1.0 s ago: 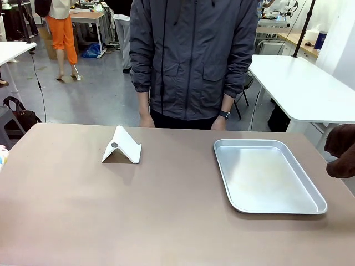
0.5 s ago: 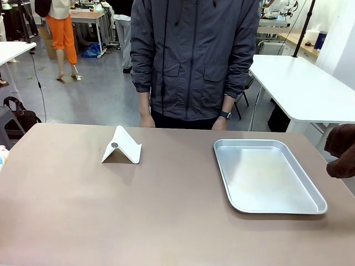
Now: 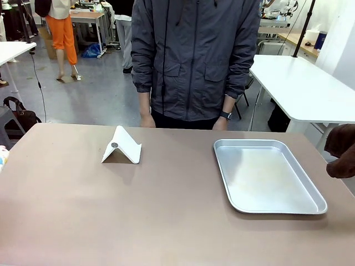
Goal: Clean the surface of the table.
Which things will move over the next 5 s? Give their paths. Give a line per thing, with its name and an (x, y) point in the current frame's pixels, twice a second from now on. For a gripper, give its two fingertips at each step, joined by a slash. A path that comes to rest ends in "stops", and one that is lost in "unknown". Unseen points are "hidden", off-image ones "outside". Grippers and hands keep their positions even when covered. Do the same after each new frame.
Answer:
pink lint roller with black handle: (1, 156) (10, 138) (50, 108) (96, 103) (122, 115) (126, 121) (125, 124) (125, 128) (126, 134) (127, 138) (128, 140)
dark brown cloth: (343, 151) (322, 139) (257, 127) (213, 140) (197, 163) (194, 170) (194, 170) (193, 170) stops
robot's left gripper: outside outside (11, 95)/(15, 103) (85, 89)/(84, 96) (117, 108)/(114, 113) (117, 106)/(114, 111) (117, 107)/(114, 111) (117, 119)/(114, 123) (118, 123)/(114, 126) (122, 126)/(117, 129) (124, 127)/(120, 130)
robot's right gripper: outside (335, 115)/(336, 111) (258, 96)/(258, 92) (209, 126)/(208, 123) (194, 151)/(193, 148) (194, 157)/(193, 155) (194, 158)/(193, 155) (194, 155)/(192, 153) stops

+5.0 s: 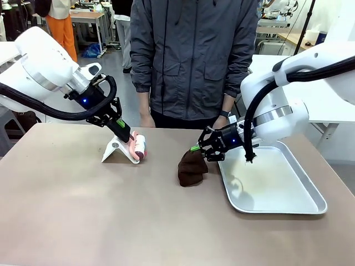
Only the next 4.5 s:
robot's left gripper: (124, 127)/(120, 130) (124, 127)/(119, 129) (126, 123)/(110, 132) (124, 126)/(110, 134) (125, 121)/(106, 132) (111, 113)/(96, 129) (70, 127)/(71, 145) (37, 137)/(53, 153) (28, 135)/(43, 150) (28, 136)/(43, 151)
robot's right gripper: (193, 153)/(191, 151) (193, 153)/(191, 151) (198, 160)/(189, 144) (200, 162)/(189, 141) (201, 161)/(190, 140) (217, 158)/(207, 135) (252, 148)/(256, 118) (285, 149)/(291, 123) (290, 157)/(297, 131) (291, 155)/(298, 129)

